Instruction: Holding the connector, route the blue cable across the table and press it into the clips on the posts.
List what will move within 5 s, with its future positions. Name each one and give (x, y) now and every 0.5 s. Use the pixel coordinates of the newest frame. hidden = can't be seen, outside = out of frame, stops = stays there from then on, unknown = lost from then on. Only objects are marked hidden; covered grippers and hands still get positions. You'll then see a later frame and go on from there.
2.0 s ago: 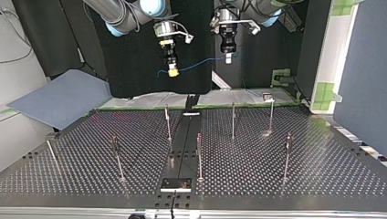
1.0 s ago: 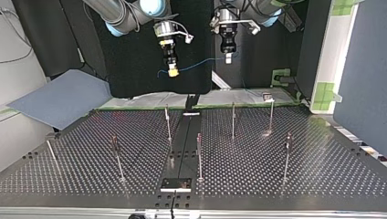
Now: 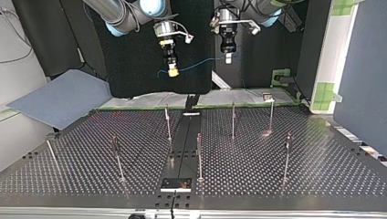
blue cable: (212, 59) (212, 59) (212, 59) (212, 58) (213, 56) (215, 56) (215, 58) (218, 63) (223, 73) (231, 77) (244, 80)
robot's left gripper: (228, 62) (228, 62) (228, 62) (228, 62) (228, 63) (235, 60) (236, 59) (243, 64) (255, 72) (269, 78) (286, 82)
robot's right gripper: (174, 72) (174, 72) (174, 72) (177, 69) (179, 66) (179, 66) (179, 66) (179, 75) (184, 89) (187, 95) (195, 97)

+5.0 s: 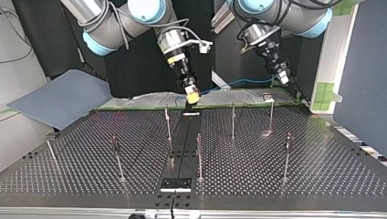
blue cable: (244, 80) (252, 83) (260, 92) (267, 102) (273, 112) (276, 118) (278, 125) (279, 128) (280, 134) (277, 134) (275, 142)
robot's left gripper: (286, 82) (294, 87) (301, 99) (314, 112) (312, 123) (304, 130) (308, 136) (313, 141) (321, 151) (313, 156) (306, 154)
robot's right gripper: (195, 97) (204, 102) (214, 105) (221, 111) (225, 124) (231, 128) (237, 132) (235, 136) (231, 144) (226, 147) (223, 147)

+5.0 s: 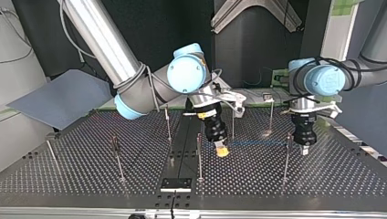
blue cable: (275, 142) (275, 139) (272, 136) (272, 135) (272, 135) (272, 135) (272, 136) (272, 137) (272, 136) (271, 130) (269, 120)
robot's left gripper: (306, 154) (309, 151) (302, 136) (301, 127) (287, 122) (276, 126) (271, 135) (262, 146) (264, 144) (264, 138) (259, 124)
robot's right gripper: (223, 147) (223, 146) (225, 137) (223, 134) (220, 135) (219, 136) (216, 138) (215, 138) (214, 139) (212, 136) (207, 124)

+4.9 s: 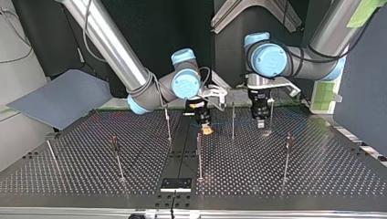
blue cable: (269, 121) (267, 114) (266, 108) (265, 106) (262, 113) (262, 116) stops
robot's left gripper: (261, 127) (257, 113) (251, 95) (248, 93) (246, 103) (249, 112) (253, 120) (249, 121) (254, 121) (251, 111) (251, 101)
robot's right gripper: (208, 126) (204, 118) (203, 105) (202, 101) (199, 106) (200, 110) (196, 113) (192, 115) (190, 117) (193, 116) (195, 114)

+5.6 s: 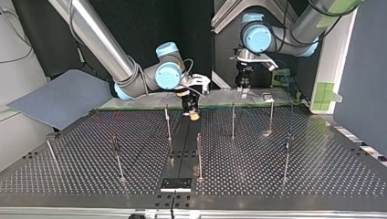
blue cable: (262, 117) (261, 118) (261, 119) (261, 120) (260, 120) (260, 121) (258, 124) (256, 127) (254, 129) (253, 130) (252, 132)
robot's left gripper: (242, 94) (226, 94) (213, 101) (217, 112) (217, 113) (217, 112) (219, 115) (224, 118) (224, 131) (220, 136) (220, 146)
robot's right gripper: (195, 113) (194, 111) (192, 112) (191, 113) (192, 113) (193, 113) (189, 119) (181, 123) (171, 128) (171, 127) (167, 137)

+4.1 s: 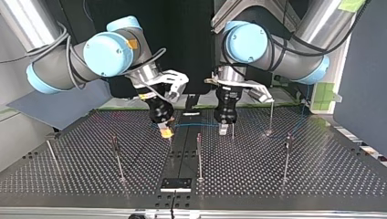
blue cable: (254, 129) (253, 131) (252, 133) (250, 135) (249, 133) (247, 129) (245, 125) (243, 124) (241, 123) stops
robot's left gripper: (223, 133) (219, 136) (219, 147) (214, 155) (219, 154) (218, 143) (216, 121) (207, 119) (186, 120) (182, 129) (181, 143)
robot's right gripper: (170, 128) (172, 127) (165, 138) (157, 141) (155, 142) (154, 142) (152, 143) (147, 144) (142, 143) (138, 144) (139, 144)

